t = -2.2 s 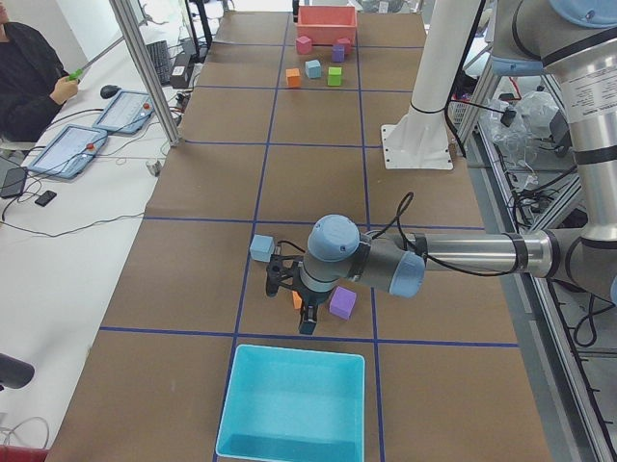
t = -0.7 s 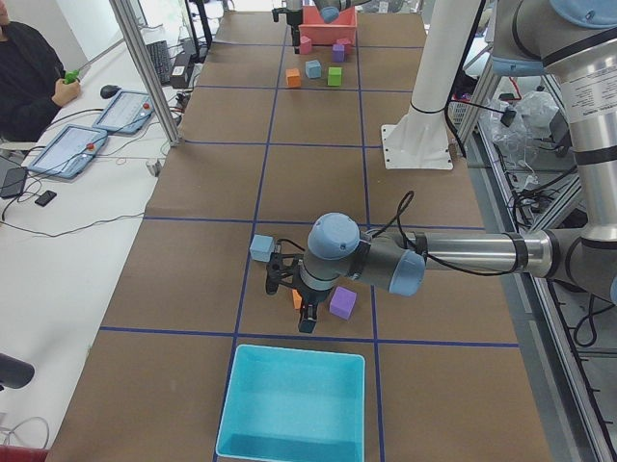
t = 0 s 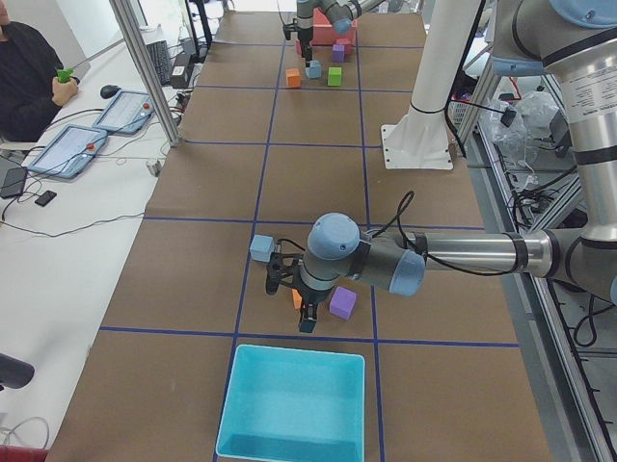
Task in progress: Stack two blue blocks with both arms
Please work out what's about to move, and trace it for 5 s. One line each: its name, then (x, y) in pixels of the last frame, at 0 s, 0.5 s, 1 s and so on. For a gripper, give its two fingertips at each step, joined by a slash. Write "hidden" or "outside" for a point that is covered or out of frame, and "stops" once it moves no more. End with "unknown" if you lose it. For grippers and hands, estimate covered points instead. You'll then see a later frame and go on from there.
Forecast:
light blue block: (312, 69) (312, 69) (312, 70) (312, 70) (308, 70) (299, 70) (291, 84) (294, 100) (300, 117) (307, 134) (307, 136)
robot's left gripper: (303, 326)/(306, 291) (303, 326)/(306, 291) (303, 326)/(307, 292) (303, 326)/(306, 291) (290, 309)/(292, 276) (269, 270)/(273, 241) (254, 248)/(261, 224) (252, 247)/(259, 226) (253, 258)/(262, 236) stops
robot's right gripper: (308, 68)/(303, 58) (313, 70)/(308, 61) (315, 72)/(310, 63) (315, 73)/(311, 67) (312, 73)/(309, 68) (298, 73)/(296, 68) (291, 83)/(290, 77) (292, 103)/(292, 96) (305, 119)/(305, 112) (306, 135)/(307, 128) (307, 143)/(308, 134)

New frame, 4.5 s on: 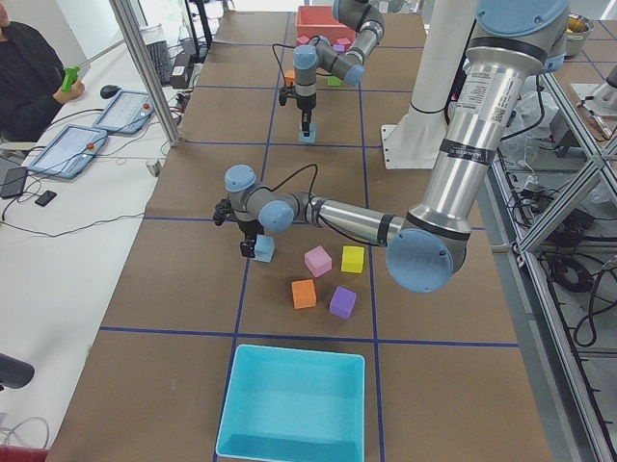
light blue block: (261, 248) (261, 248) (261, 247) (262, 235) (266, 218) (283, 182) (301, 146) (310, 126) stops
robot's left gripper: (253, 257)/(262, 235) (253, 256)/(261, 236) (257, 257)/(264, 239) (261, 256)/(266, 242) (258, 216)/(261, 203) (277, 160)/(276, 148) (301, 138)/(298, 128) (314, 131)/(311, 122) (312, 132)/(309, 123) stops
robot's right gripper: (306, 135)/(307, 128) (307, 143)/(308, 134) (300, 134)/(303, 122) (292, 116)/(295, 104) (285, 90)/(286, 80) (275, 60)/(274, 51) (270, 38)/(268, 30) (272, 16)/(269, 8) (274, 9)/(271, 2) stops

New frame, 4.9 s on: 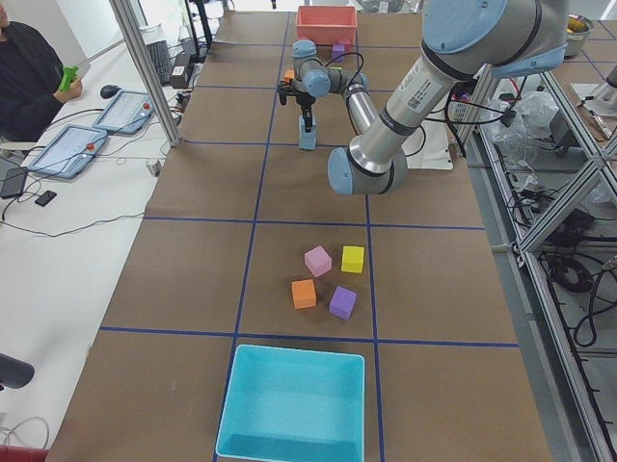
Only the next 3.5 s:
robot's left gripper: (308, 133)/(306, 123) (302, 131)/(300, 116) (270, 142)/(272, 124) (232, 195)/(242, 171) (230, 266)/(241, 235) (226, 320)/(239, 285) (224, 333)/(238, 298) (224, 333)/(238, 298)

